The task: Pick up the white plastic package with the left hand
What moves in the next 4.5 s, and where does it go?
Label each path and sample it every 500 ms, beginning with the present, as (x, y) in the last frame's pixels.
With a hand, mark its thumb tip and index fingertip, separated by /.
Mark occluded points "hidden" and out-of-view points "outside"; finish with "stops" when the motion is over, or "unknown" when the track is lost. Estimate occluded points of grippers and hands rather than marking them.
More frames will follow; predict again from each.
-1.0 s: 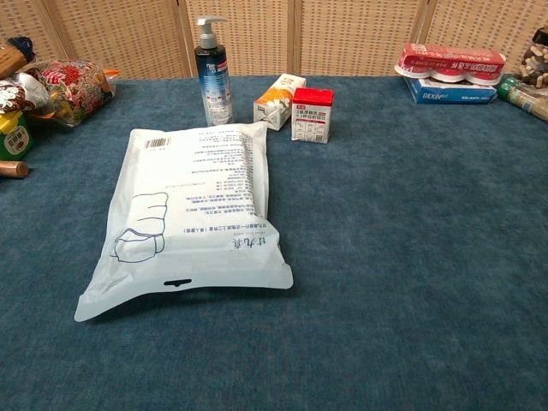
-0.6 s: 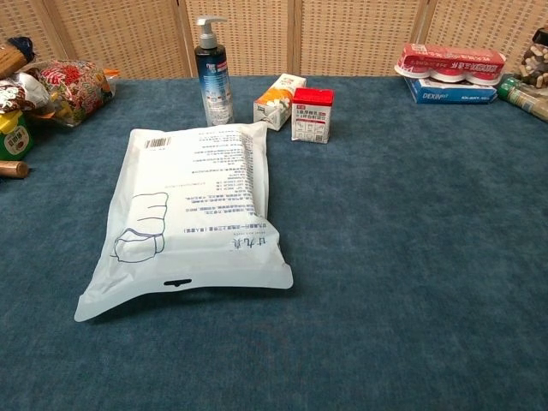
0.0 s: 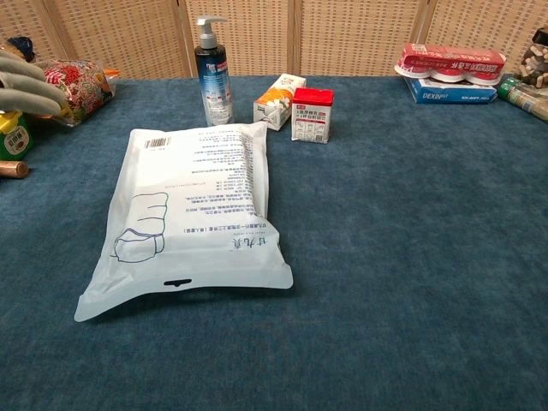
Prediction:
white plastic package: (189, 212) (189, 212) (189, 212) (189, 214) (189, 217) (180, 216) (150, 176) (122, 40) (134, 0) (120, 0)
left robot hand: (0, 158)/(60, 110) (28, 223)/(134, 183) (73, 241)/(173, 231) (105, 251)/(201, 258) (127, 256)/(211, 277) (133, 259)/(180, 269) (96, 210)/(140, 204) (41, 19)/(68, 4) outside outside

